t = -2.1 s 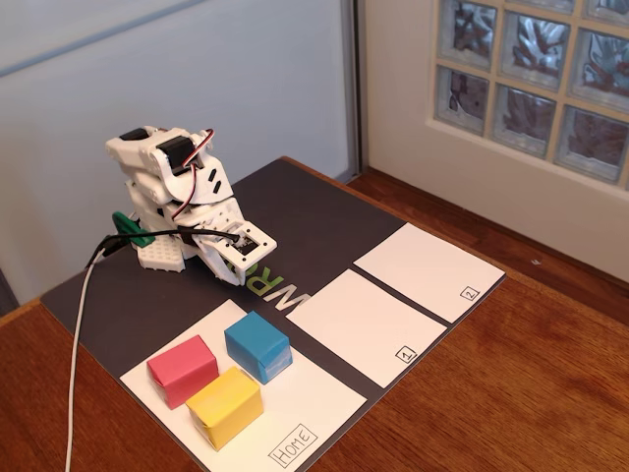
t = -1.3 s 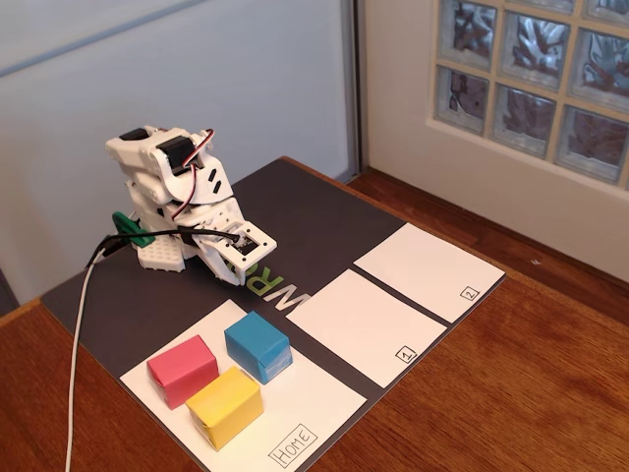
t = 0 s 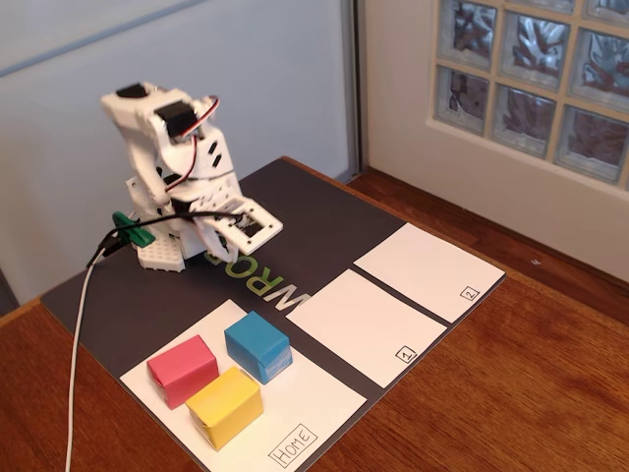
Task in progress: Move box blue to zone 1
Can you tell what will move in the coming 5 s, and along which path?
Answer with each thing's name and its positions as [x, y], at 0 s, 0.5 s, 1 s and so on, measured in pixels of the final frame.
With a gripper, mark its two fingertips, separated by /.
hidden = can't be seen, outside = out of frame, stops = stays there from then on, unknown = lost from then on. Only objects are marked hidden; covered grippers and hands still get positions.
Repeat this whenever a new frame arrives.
blue box: [258, 346] [258, 346] [258, 346] [258, 346] [258, 346] [259, 346] [260, 344] [261, 343] [257, 315] [263, 288] [314, 264]
gripper: [234, 264]/[234, 264] [238, 278]/[238, 278] [246, 316]/[246, 316] [267, 305]/[224, 340] [267, 310]/[222, 347] [273, 318]/[223, 357] [283, 337]/[232, 378] [289, 338]/[246, 374] [287, 339]/[264, 359] [279, 298]/[256, 319] [338, 266]/[315, 284]

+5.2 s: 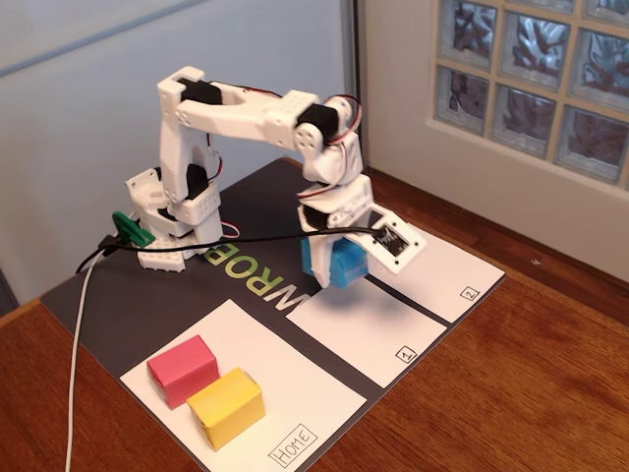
blue box: [334, 255] [359, 281] [365, 301] [366, 307] stops
gripper: [356, 265]/[332, 283] [384, 290]/[359, 306] [385, 306]/[360, 322] [386, 315]/[362, 332] [386, 318]/[362, 335] [388, 317]/[345, 347] [393, 291]/[348, 323] [368, 242]/[324, 274] [295, 204]/[289, 208] [258, 231]/[258, 231] [245, 266]/[245, 266]

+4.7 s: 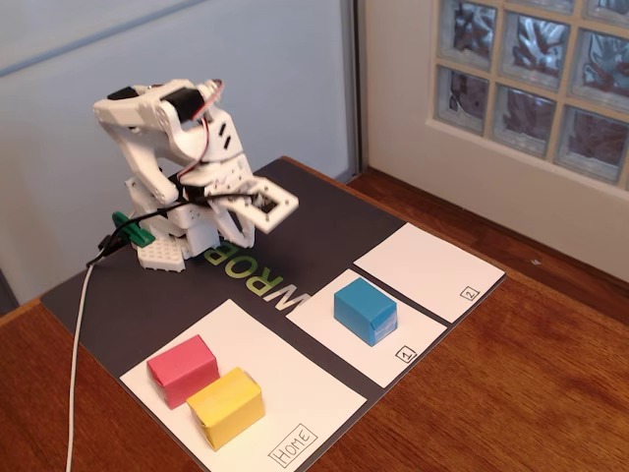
gripper: [252, 246]/[252, 246] [241, 275]/[241, 275] [237, 283]/[237, 283] stops

